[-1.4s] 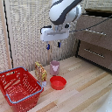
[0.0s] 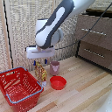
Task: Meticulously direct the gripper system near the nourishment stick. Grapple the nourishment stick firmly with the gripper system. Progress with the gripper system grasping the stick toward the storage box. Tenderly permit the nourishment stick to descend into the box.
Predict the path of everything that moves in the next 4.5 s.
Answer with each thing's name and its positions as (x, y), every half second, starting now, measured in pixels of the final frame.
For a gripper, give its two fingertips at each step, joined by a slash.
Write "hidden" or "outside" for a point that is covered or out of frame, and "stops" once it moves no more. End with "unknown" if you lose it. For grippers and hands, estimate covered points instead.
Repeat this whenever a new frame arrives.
yellow snack box: (41, 74) (41, 74) (40, 74) (41, 70) (41, 63) (42, 51) (33, 47) (23, 53) (17, 64) (15, 76)
white two-finger robot gripper: (35, 65)/(46, 64) (33, 71)/(45, 69) (37, 73)/(41, 73) (38, 68)/(42, 68) (38, 62)/(42, 61) (39, 51)/(44, 50) (29, 46)/(34, 45) (19, 51)/(25, 50) (13, 62)/(19, 61) (10, 72)/(18, 70)

